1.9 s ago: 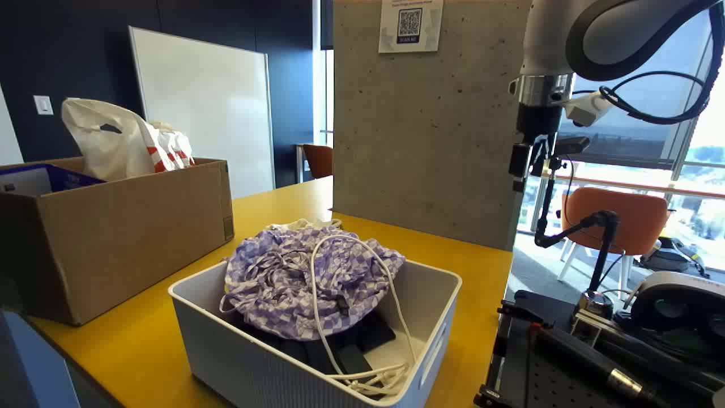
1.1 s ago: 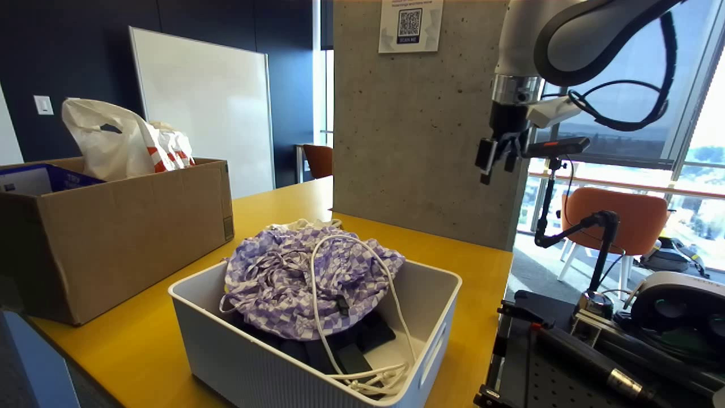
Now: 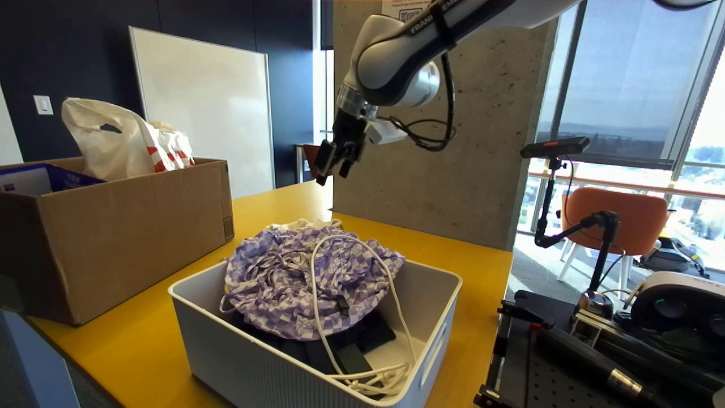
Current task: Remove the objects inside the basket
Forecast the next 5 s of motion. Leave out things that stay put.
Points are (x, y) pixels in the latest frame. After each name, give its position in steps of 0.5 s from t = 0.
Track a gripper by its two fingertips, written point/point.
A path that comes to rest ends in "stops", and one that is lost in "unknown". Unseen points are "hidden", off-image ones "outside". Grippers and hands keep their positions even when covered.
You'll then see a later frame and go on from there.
purple checkered cloth: (309, 282) (309, 282) (309, 282) (309, 282) (309, 282) (309, 280) (312, 275) (324, 242) (340, 196) (375, 173) (401, 165)
gripper: (343, 176)/(322, 184) (299, 183)/(280, 191) (292, 213)/(281, 226) (288, 227)/(284, 240) (284, 235)/(283, 243) (284, 233)/(284, 235) (291, 216)/(291, 217) (299, 150)/(299, 150) (336, 84)/(336, 84) (381, 60)/(381, 60) (407, 93)/(407, 93)

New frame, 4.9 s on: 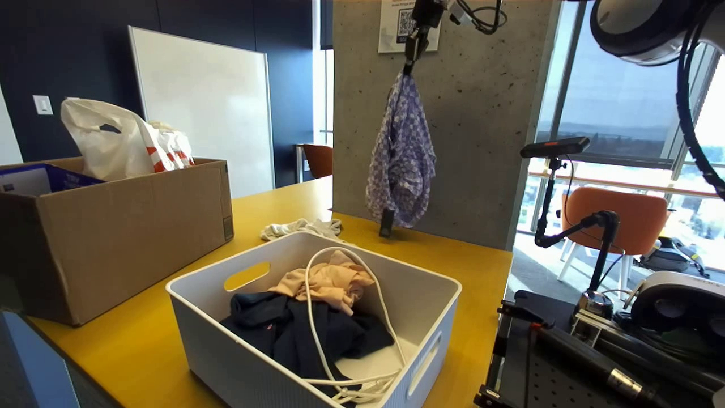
purple checkered cloth: (401, 156) (401, 189) (400, 222) (399, 237) stops
gripper: (406, 75)/(406, 75) (403, 138)/(402, 138) (413, 191)/(413, 191) (397, 210)/(396, 210) (394, 212)/(387, 216) (376, 158)/(364, 166) (340, 133)/(334, 142) (363, 123)/(361, 133) (333, 122)/(334, 132) (271, 139)/(281, 150) (278, 229)/(294, 250)

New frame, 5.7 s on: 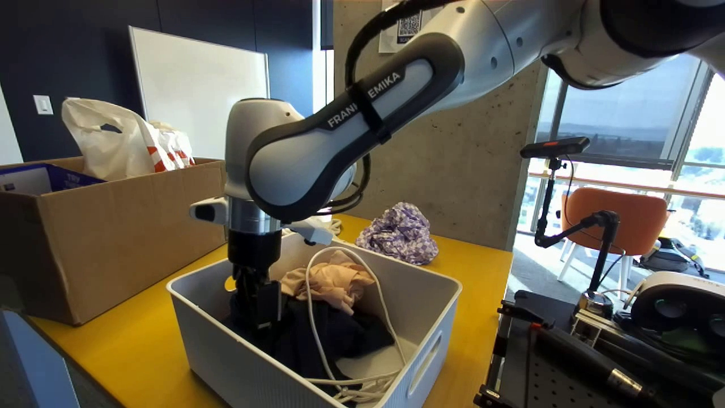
navy cloth: (302, 337) (302, 337) (301, 337) (285, 324) (274, 270) (332, 177) (401, 77) (435, 91) (376, 162) (368, 203) (378, 222)
peach cloth: (324, 287) (324, 287) (324, 287) (321, 290) (316, 288) (307, 289) (297, 291) (300, 307) stops
white cable: (353, 342) (353, 342) (353, 342) (353, 345) (350, 350) (353, 353) stops
gripper: (246, 308)/(261, 336) (229, 321)/(237, 339) (233, 332)/(233, 334) (226, 287)/(226, 288) (264, 175)/(264, 176) (329, 61)/(329, 62) outside outside (381, 80)/(381, 80) (371, 147)/(371, 147) (381, 176)/(381, 177)

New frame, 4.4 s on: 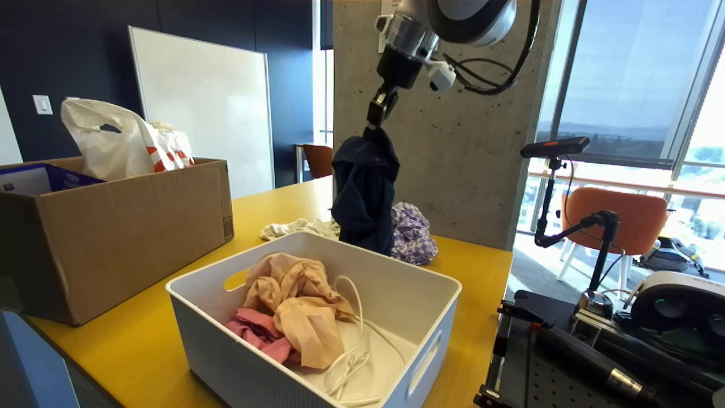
navy cloth: (366, 198) (377, 220) (380, 231) (384, 241) (387, 252) stops
gripper: (368, 138)/(368, 138) (380, 171)/(379, 172) (368, 206)/(367, 206) (362, 257)/(362, 258) (369, 259)/(363, 264) (372, 187)/(358, 194) (311, 145)/(291, 149) (290, 210)/(266, 218) (275, 281)/(249, 298) (281, 313)/(249, 338) (316, 301)/(288, 330)

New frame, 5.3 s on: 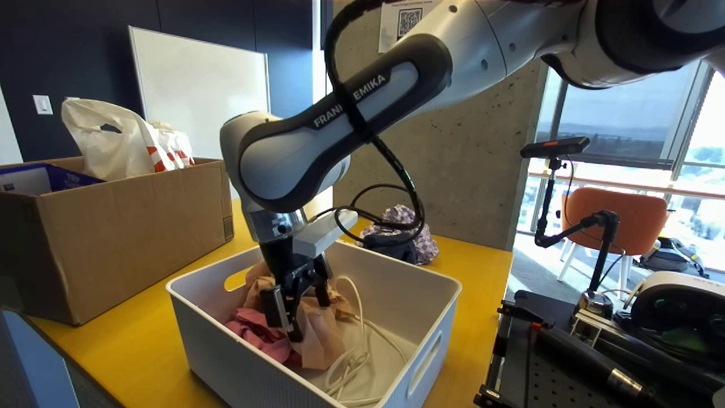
peach cloth: (301, 308) (302, 311) (302, 299) (312, 268) (353, 223) (434, 176) (510, 160) (504, 198) (488, 217) (460, 228) (446, 247)
gripper: (325, 306)/(299, 338) (314, 318)/(298, 339) (303, 310)/(300, 312) (324, 223)/(322, 224) (382, 144)/(380, 145) (464, 79)/(462, 80) (541, 47)/(539, 48) (526, 110)/(524, 111) (509, 129)/(507, 130) (465, 137)/(463, 138) (436, 165)/(434, 166)

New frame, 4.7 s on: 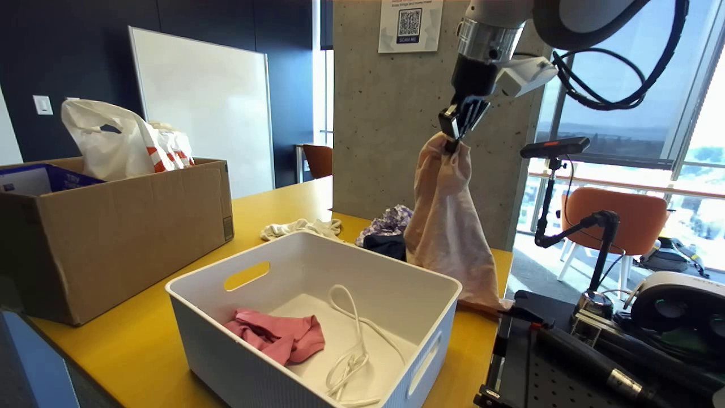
peach cloth: (449, 232) (444, 254) (445, 275) (449, 294) (451, 303) stops
gripper: (451, 148)/(450, 149) (435, 174)/(433, 175) (458, 222)/(456, 223) (450, 257)/(449, 258) (424, 289)/(423, 291) (430, 279)/(418, 289) (436, 208)/(418, 220) (363, 144)/(342, 152) (310, 208)/(292, 223) (270, 258)/(254, 279) (261, 288)/(247, 311)

